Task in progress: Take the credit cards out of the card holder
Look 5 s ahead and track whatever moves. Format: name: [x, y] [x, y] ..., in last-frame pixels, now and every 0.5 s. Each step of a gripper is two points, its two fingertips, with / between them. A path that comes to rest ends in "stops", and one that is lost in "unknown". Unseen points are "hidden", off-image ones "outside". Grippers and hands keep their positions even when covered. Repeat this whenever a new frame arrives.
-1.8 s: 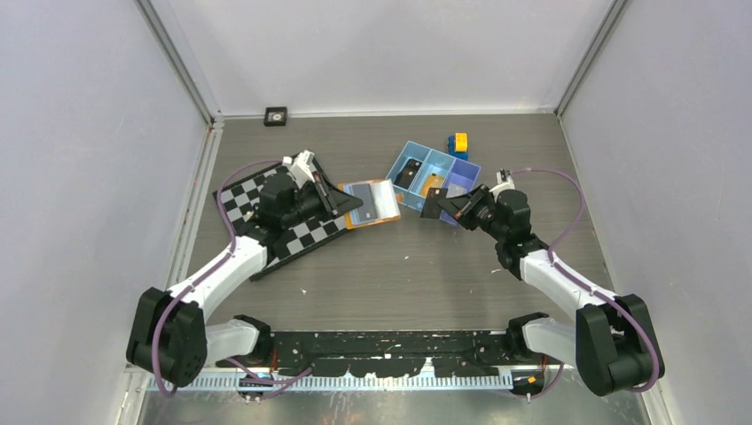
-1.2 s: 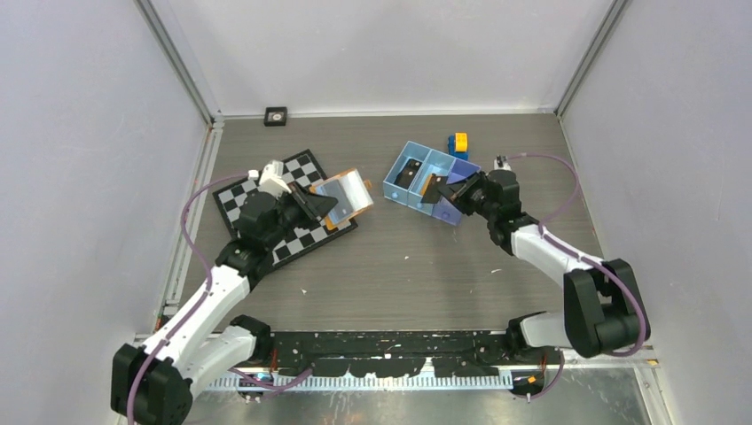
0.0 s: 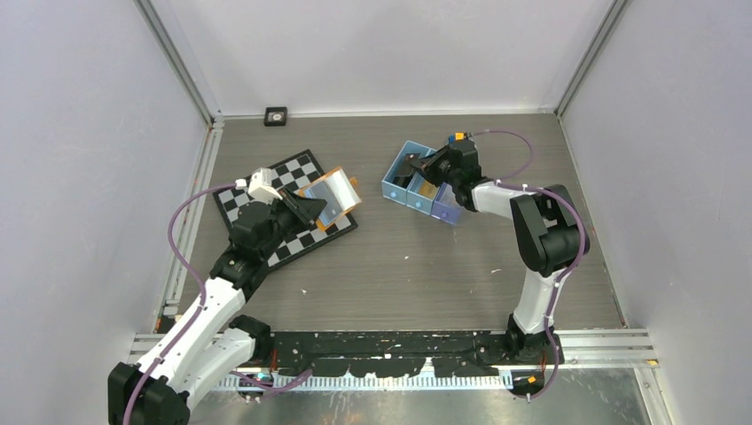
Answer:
orange card holder: [329, 197] [329, 197] [335, 200] [353, 203] [374, 208] [384, 211] [386, 213] [388, 215] [390, 214] [391, 211] [396, 218]
second black credit card: [324, 200] [324, 200] [331, 202] [347, 204] [367, 208] [378, 210] [382, 211] [386, 212] [391, 211] [391, 209] hidden
robot's left gripper: [321, 201]/[323, 200] [321, 201]/[323, 200] [325, 203]/[327, 202] [347, 208]/[349, 207] [368, 207]/[369, 207] [377, 209]/[379, 208] [378, 211]/[379, 211] [383, 213]/[385, 212] [387, 208]/[390, 207] stops
robot's right gripper: [413, 164]/[413, 164] [406, 164]/[410, 168] [413, 156]/[422, 163] [422, 201]/[431, 204] [400, 211]/[418, 211] [388, 221]/[406, 217] [380, 223]/[402, 217] [382, 225]/[400, 221] [391, 223]/[394, 222] [402, 213]/[402, 213] [400, 217]/[400, 217]

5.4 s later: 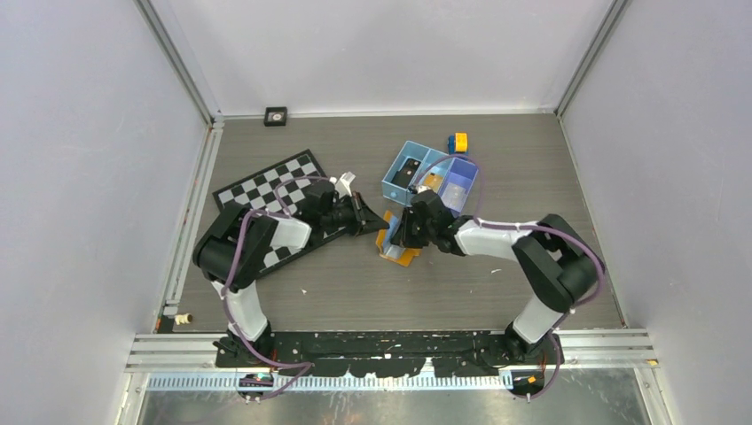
robot's left gripper: [389, 226]/[389, 226] [372, 241]/[383, 237] [366, 242]/[384, 237] [369, 241]/[378, 237] [371, 238]/[376, 236] [372, 237]/[375, 235] [372, 238]/[374, 237] [374, 237]/[377, 234] [376, 236]/[376, 236] stops
robot's right gripper: [393, 241]/[394, 241] [387, 234]/[387, 234] [381, 234]/[381, 234] [375, 235]/[376, 235] [381, 236]/[381, 236] [382, 238]/[383, 238] [383, 239]/[383, 239] [381, 241]/[382, 241] [381, 241]/[381, 241] [389, 230]/[395, 233] [380, 225]/[388, 230]

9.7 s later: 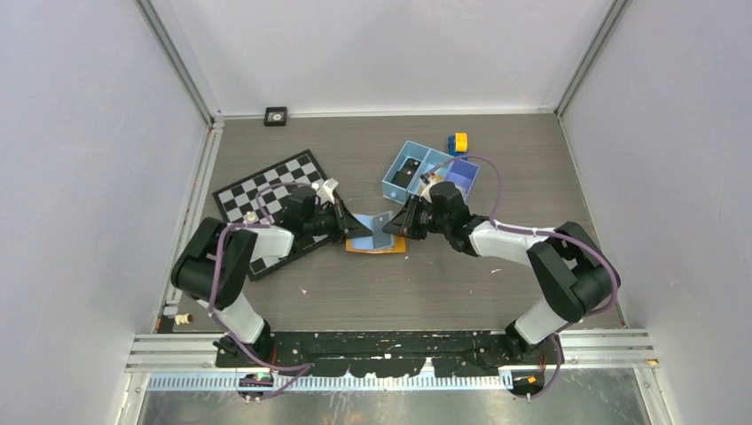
orange card holder: [376, 234] [375, 220] [374, 217] [375, 219] [375, 220] [375, 220] [373, 220] [371, 222] [372, 224] [377, 227] [381, 231]
robot's left gripper: [371, 233]/[372, 232] [368, 220]/[369, 219] [367, 217]/[368, 217] [368, 218]/[369, 218] [369, 220]/[369, 219] [368, 219]/[369, 219] [368, 221]/[369, 220] [365, 221]/[366, 221] [368, 224]/[369, 223] [373, 227]/[375, 227] [375, 229]/[377, 229]
robot's right gripper: [384, 229]/[386, 230] [388, 213]/[393, 215] [388, 214]/[388, 214] [383, 215]/[383, 215] [380, 220]/[382, 221] [378, 223]/[385, 224] [380, 226]/[387, 225] [387, 229]/[395, 228] [382, 231]/[393, 229] [377, 236]/[395, 231] [388, 234]/[393, 233]

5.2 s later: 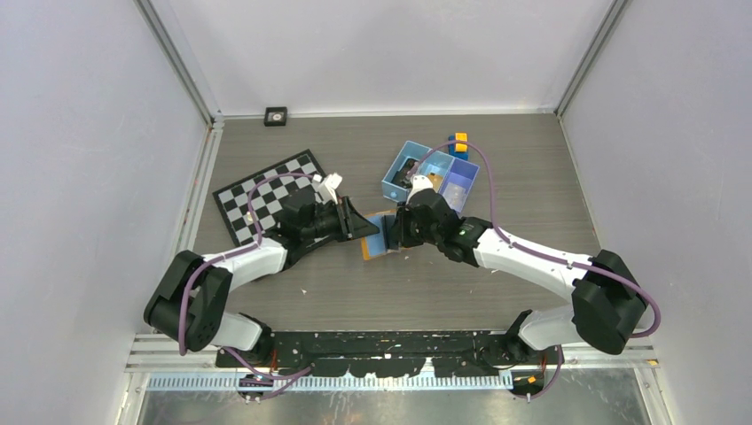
orange card holder: [387, 234] [391, 233] [390, 231] [390, 228] [393, 226] [394, 222] [394, 218] [394, 217] [381, 220] [366, 225] [363, 233]
second black credit card: [391, 231] [382, 233] [380, 231] [381, 229] [384, 226] [386, 223] [383, 219] [385, 218] [403, 204] [421, 186] [411, 172]
robot's left gripper: [375, 230]/[379, 229] [372, 226]/[384, 224] [374, 226]/[374, 225] [370, 223]/[371, 223] [377, 220]/[377, 220] [376, 216]/[376, 215] [372, 211]/[372, 211] [371, 211]/[371, 211] [364, 210]/[364, 210] [350, 220]/[350, 220] [346, 226]/[347, 225]
robot's right gripper: [391, 233]/[393, 233] [395, 233]/[396, 233] [397, 230]/[401, 230] [405, 219]/[417, 218] [395, 216]/[405, 216] [391, 211]/[395, 212] [389, 208]/[389, 208] [391, 207]/[391, 207] [411, 197]/[411, 197] [433, 177]/[434, 177] [420, 164]/[420, 165]

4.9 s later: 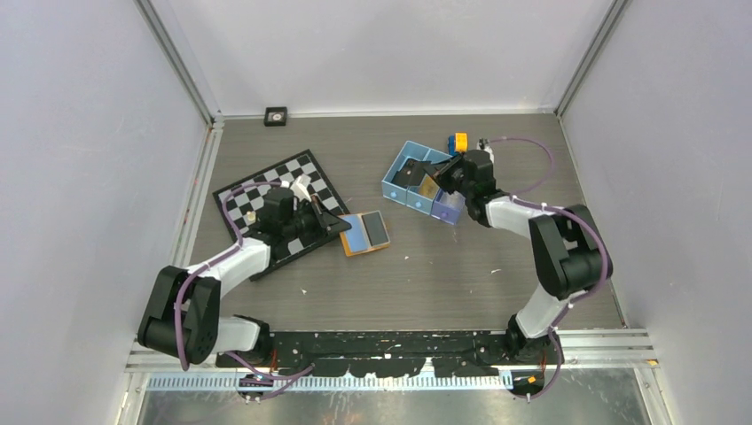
orange card holder: [364, 232] [358, 234] [373, 219] [383, 215] [389, 213] [388, 207] [390, 207] [393, 208] stops
robot's left gripper: [348, 226]/[349, 225] [343, 227]/[343, 226] [357, 215]/[358, 214] [368, 208]/[369, 208] [372, 209]/[372, 209] [371, 205]/[371, 205] [371, 205]/[371, 205] [333, 205]/[344, 200] [366, 209]/[371, 209] [381, 215]/[384, 214] [386, 212]/[389, 210]
robot's right gripper: [426, 168]/[426, 169] [411, 157]/[416, 163] [413, 166]/[431, 180] [409, 203]/[427, 211] [405, 203]/[423, 207] [400, 203]/[414, 206] [402, 203]/[405, 203] [412, 204]/[413, 204] [409, 210]/[411, 210] [407, 205]/[408, 205] [409, 204]/[410, 204]

